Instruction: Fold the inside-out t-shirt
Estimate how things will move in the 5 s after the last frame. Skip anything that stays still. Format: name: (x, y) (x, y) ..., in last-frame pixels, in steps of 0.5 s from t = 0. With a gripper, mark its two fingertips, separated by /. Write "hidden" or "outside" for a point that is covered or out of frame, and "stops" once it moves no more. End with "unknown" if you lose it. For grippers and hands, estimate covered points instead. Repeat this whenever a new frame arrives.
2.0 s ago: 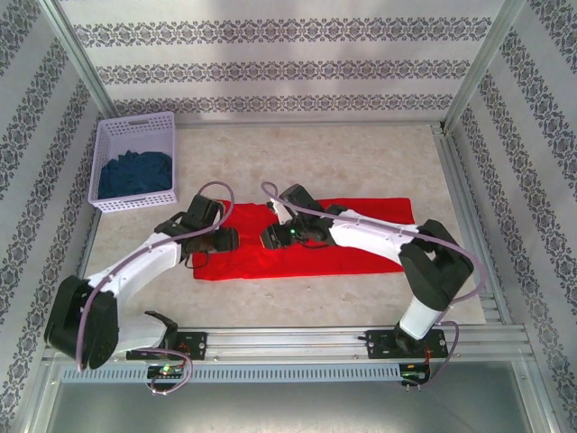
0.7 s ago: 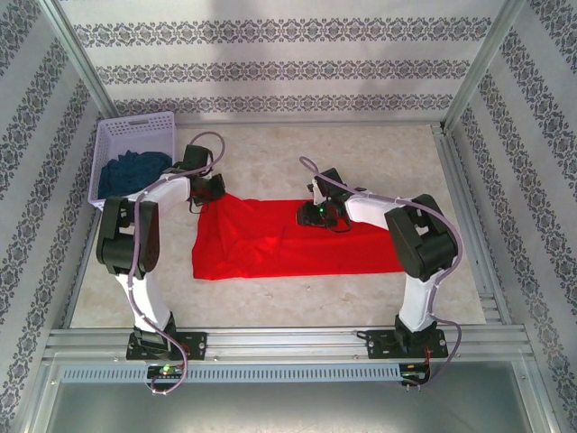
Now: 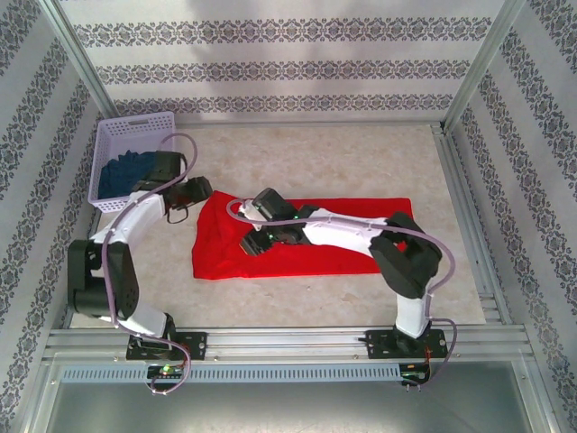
red t-shirt: (306, 237) (306, 237) (306, 237) (306, 237) (306, 237) (306, 237) (306, 237) (308, 237) (310, 237) (303, 235) (282, 231)
robot's left gripper: (192, 197)/(208, 191) (188, 201)/(203, 194) (189, 212)/(204, 204) (196, 229)/(211, 221) (201, 236)/(222, 230) (192, 227)/(220, 219) (205, 230)/(232, 223) (222, 231)/(238, 228) (232, 231)/(241, 229) (236, 229)/(236, 229) (206, 218)/(207, 218)
robot's right gripper: (246, 244)/(257, 235) (248, 243)/(250, 241) (254, 248)/(255, 247) (262, 261)/(267, 253) (278, 248)/(283, 246) (279, 244)/(286, 241) (281, 243)/(288, 240) (282, 243)/(288, 241) (282, 243)/(289, 241) (285, 239)/(292, 237) (308, 221)/(315, 221)

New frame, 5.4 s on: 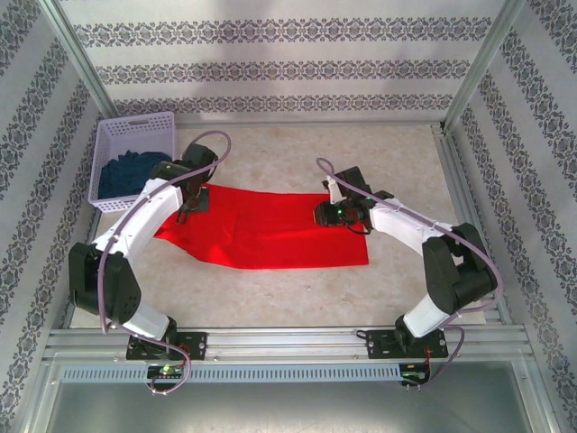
red t-shirt: (264, 227) (255, 230) (248, 233) (252, 233) (256, 232) (259, 231) (264, 229) stops
robot's left gripper: (188, 205)/(189, 205) (178, 197)/(179, 197) (228, 211)/(229, 212) (245, 218)/(245, 218) (252, 213)/(253, 213) (260, 206)/(261, 206) (294, 204)/(311, 199) (232, 218)/(259, 209) (279, 236)/(303, 233) (305, 229)/(330, 236) (270, 202)/(292, 201)
robot's right gripper: (318, 217)/(325, 216) (327, 214)/(335, 214) (321, 222)/(328, 222) (302, 233)/(306, 234) (300, 232)/(303, 233) (301, 231)/(306, 233) (332, 224)/(341, 227) (298, 207)/(316, 207) (298, 185)/(308, 185) (325, 191)/(343, 195) (310, 234)/(321, 236)

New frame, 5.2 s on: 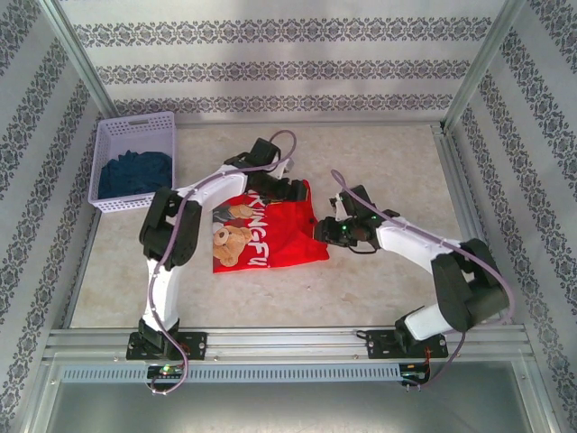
red t-shirt: (267, 228) (274, 222) (275, 221) (283, 216) (283, 220) (284, 225) (285, 225) (288, 203) (287, 158) (285, 184) (284, 248)
robot's left gripper: (285, 200)/(304, 199) (302, 190)/(322, 187) (232, 190)/(254, 181) (242, 240)/(265, 235) (220, 210)/(245, 200) (232, 205)/(250, 197) (241, 201)/(246, 199) (253, 189)/(253, 189) (252, 113)/(252, 112) (262, 197)/(262, 197) (257, 233)/(257, 233)
robot's right gripper: (315, 235)/(324, 238) (317, 241)/(322, 243) (299, 235)/(308, 237) (312, 195)/(321, 197) (300, 175)/(317, 175) (290, 177)/(309, 177) (287, 182)/(292, 182) (296, 173)/(297, 173) (307, 107)/(308, 107) (302, 191)/(303, 191) (315, 224)/(316, 224)

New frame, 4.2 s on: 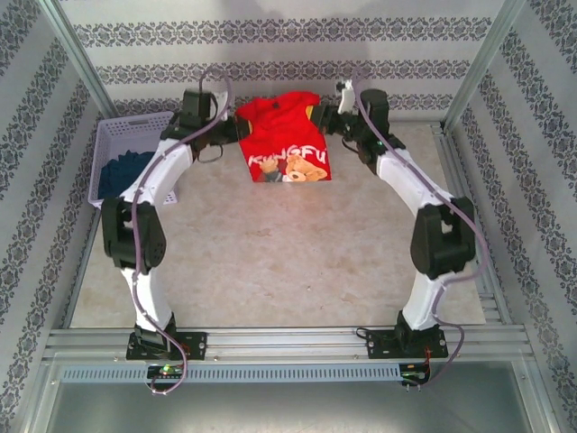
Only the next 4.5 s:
red t-shirt: (285, 138) (284, 215) (285, 252) (281, 253) (280, 253) (322, 222) (375, 184) (385, 176) stops
robot's left gripper: (249, 128)/(250, 128) (264, 228)/(264, 228) (250, 244)/(250, 244) (237, 254)/(248, 251) (213, 251)/(242, 246) (212, 236)/(241, 232) (214, 233)/(244, 229) (186, 210)/(219, 204) (165, 214)/(196, 213) (169, 207)/(200, 206)
robot's right gripper: (309, 110)/(309, 110) (309, 223)/(310, 223) (312, 225)/(313, 225) (309, 228)/(318, 228) (306, 242)/(324, 241) (334, 212)/(335, 212) (410, 172)/(424, 173) (382, 180)/(417, 182) (381, 205)/(413, 209) (379, 195)/(410, 198)

